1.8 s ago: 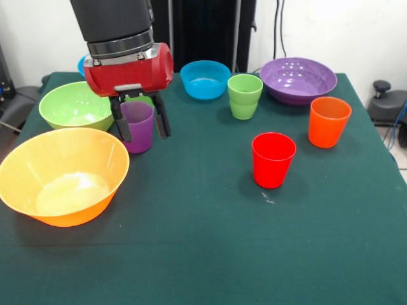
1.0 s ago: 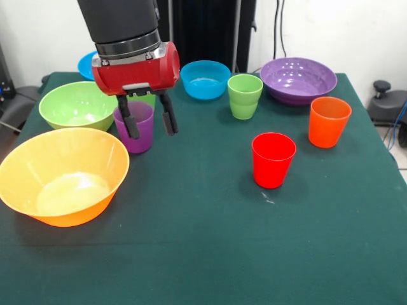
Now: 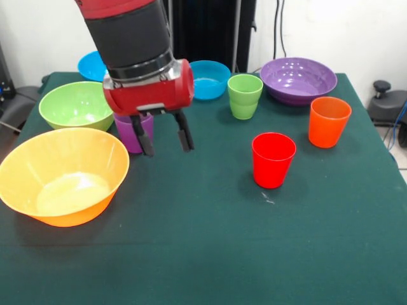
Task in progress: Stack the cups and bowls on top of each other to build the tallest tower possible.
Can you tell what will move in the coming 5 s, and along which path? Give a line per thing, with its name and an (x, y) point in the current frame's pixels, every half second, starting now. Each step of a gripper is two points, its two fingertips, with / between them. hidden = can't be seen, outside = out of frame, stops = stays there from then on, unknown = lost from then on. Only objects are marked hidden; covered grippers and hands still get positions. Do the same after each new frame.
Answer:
gripper: (188, 151)/(160, 154) (207, 170)/(177, 174) (203, 183)/(174, 187) (198, 187)/(168, 190) (198, 189)/(167, 193) (185, 205)/(152, 211) (183, 205)/(149, 212) (207, 201)/(172, 210) (236, 189)/(204, 196) (251, 177)/(220, 185) (246, 178)/(216, 185)

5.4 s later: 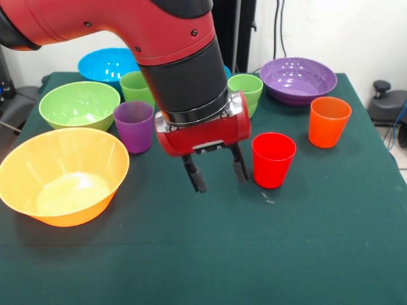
gripper: (243, 180)/(213, 187) (236, 211)/(203, 217) (255, 242)/(221, 250) (247, 252)/(212, 261) (248, 236)/(213, 246) (309, 205)/(277, 218) (381, 176)/(354, 190) (379, 163)/(353, 177) (368, 169)/(342, 182) (358, 172)/(331, 184) (353, 170)/(326, 182)

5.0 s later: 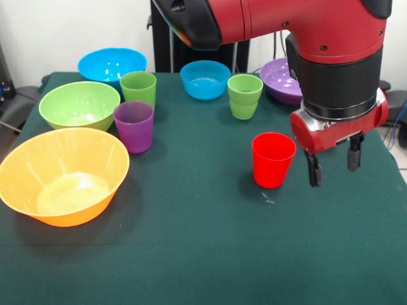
gripper: (352, 169)/(326, 181) (353, 164)/(326, 176) (346, 163)/(318, 174) (347, 156)/(320, 167) (347, 135)/(321, 148) (335, 125)/(315, 141) (348, 116)/(332, 134) (358, 110)/(344, 128) (337, 123)/(323, 141) (326, 160)/(315, 181) (335, 176)/(330, 200)

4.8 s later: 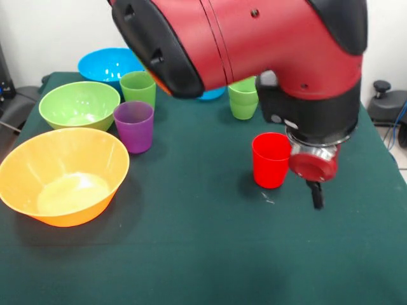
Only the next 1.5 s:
gripper: (330, 173)/(322, 195) (330, 164)/(325, 187) (292, 103)/(284, 125) (284, 94)/(275, 114)

